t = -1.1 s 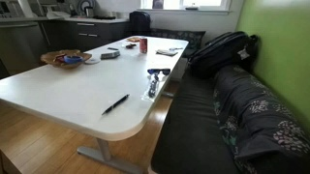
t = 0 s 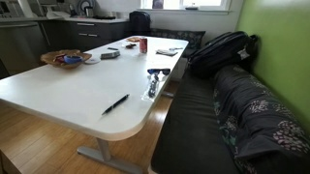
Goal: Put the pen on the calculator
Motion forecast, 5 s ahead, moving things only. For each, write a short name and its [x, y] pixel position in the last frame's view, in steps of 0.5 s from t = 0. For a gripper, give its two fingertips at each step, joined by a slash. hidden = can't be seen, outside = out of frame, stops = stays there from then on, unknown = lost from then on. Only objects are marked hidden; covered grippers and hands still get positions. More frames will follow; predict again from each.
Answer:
black pen: [115, 105] [115, 105] [115, 105] [115, 105] [115, 105] [115, 105] [115, 105] [115, 105] [115, 100] [116, 83] [114, 68]
gripper: outside [34, 8]/[14, 11] [41, 13]/[22, 15] [89, 33]/[77, 34] [100, 81]/[89, 73] [104, 86]/[94, 78] [120, 100]/[111, 91] [125, 105]/[114, 98] [122, 104]/[118, 102] [122, 89]/[120, 88] [119, 76]/[117, 75]

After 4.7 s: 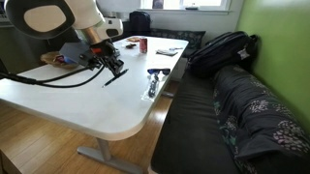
black pen: [116, 78] [113, 64] [110, 48] [102, 30] [105, 33] [107, 36] [109, 38] [110, 42] [111, 47] [112, 52] [111, 52]
gripper: [119, 78]/[117, 77] [119, 76]/[117, 75] [111, 45]/[109, 45] [106, 26]/[104, 26] [106, 33]/[104, 33] [108, 38]/[106, 38] [109, 38]/[107, 38] [110, 43]/[108, 43] [110, 48]/[109, 48] [114, 51]/[113, 51] [113, 50]/[111, 50]

